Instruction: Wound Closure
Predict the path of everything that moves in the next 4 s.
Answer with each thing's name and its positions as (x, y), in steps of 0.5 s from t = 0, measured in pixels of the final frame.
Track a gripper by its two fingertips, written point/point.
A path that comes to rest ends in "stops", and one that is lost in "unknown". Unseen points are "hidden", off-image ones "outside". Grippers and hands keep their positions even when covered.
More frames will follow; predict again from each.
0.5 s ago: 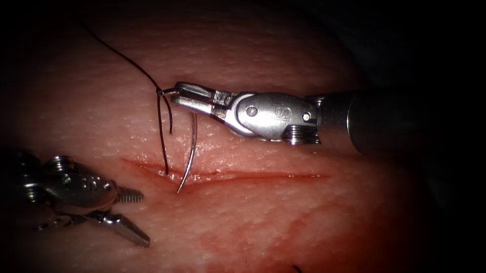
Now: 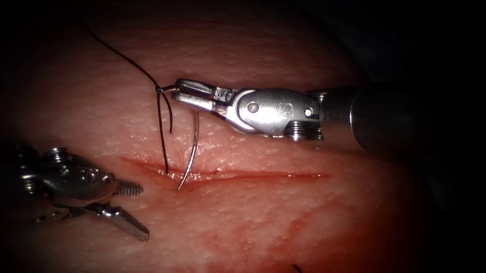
curved suture needle: (194, 133) (209, 114) (224, 94) (242, 65) (244, 65) (240, 76) (239, 78) (238, 80) (237, 81)
black suture thread: (154, 92) (154, 90) (154, 89) (159, 82) (160, 81) (158, 82) (155, 83) (152, 79) (150, 77)
left gripper: (142, 190)/(147, 238) (145, 178)/(151, 220) (148, 166)/(155, 202) (153, 162)/(159, 188) (163, 170)/(163, 177) (168, 166)/(169, 170) (160, 166)/(162, 172) (150, 154)/(151, 163) (145, 149)/(146, 158)
right gripper: (176, 83)/(172, 96) (191, 60)/(187, 72) (206, 38)/(201, 49) (229, 4)/(222, 16) (232, 4)/(225, 16) (227, 14)/(221, 27) (226, 17)/(220, 29) (225, 19)/(219, 31) (224, 19)/(218, 32)

